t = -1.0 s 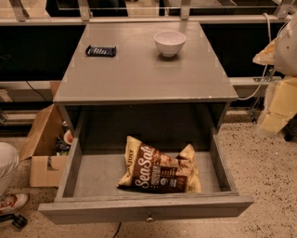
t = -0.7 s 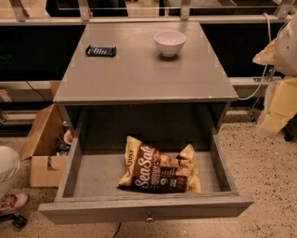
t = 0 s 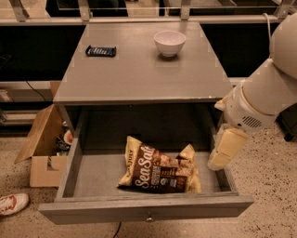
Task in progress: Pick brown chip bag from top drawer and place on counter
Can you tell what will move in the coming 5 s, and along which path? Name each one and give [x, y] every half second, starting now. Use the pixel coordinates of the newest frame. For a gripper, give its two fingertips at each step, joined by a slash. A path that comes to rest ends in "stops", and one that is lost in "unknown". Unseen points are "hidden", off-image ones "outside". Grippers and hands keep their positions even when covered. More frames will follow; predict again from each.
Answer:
brown chip bag: [160, 169] [160, 169] [160, 169] [160, 169] [160, 169] [160, 169] [160, 169] [160, 169] [160, 169] [159, 167] [165, 153]
robot gripper: [213, 167]/[215, 106] [208, 168]/[209, 108] [187, 175]/[188, 115] [167, 180]/[169, 122] [160, 179]/[164, 126] [156, 179]/[161, 131] [150, 186]/[155, 139] [151, 186]/[156, 140] [151, 183]/[155, 144] [147, 173]/[151, 150] [155, 155]/[158, 140]

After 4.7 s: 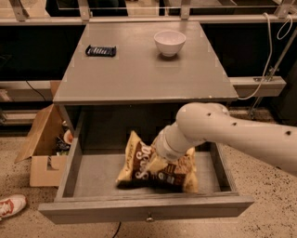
brown chip bag: [158, 165] [168, 147] [174, 125] [179, 100] [184, 76] [174, 62] [168, 59] [165, 61] [165, 61] [165, 66] [164, 66]
robot gripper: [146, 170]/[150, 151] [159, 148]/[162, 134] [168, 125]/[170, 112] [173, 102]/[176, 87] [179, 78]/[182, 61] [166, 61]/[169, 46] [158, 55]/[161, 42] [154, 55]/[158, 42] [154, 55]/[157, 42] [158, 63]/[165, 25] [174, 55]/[188, 2]

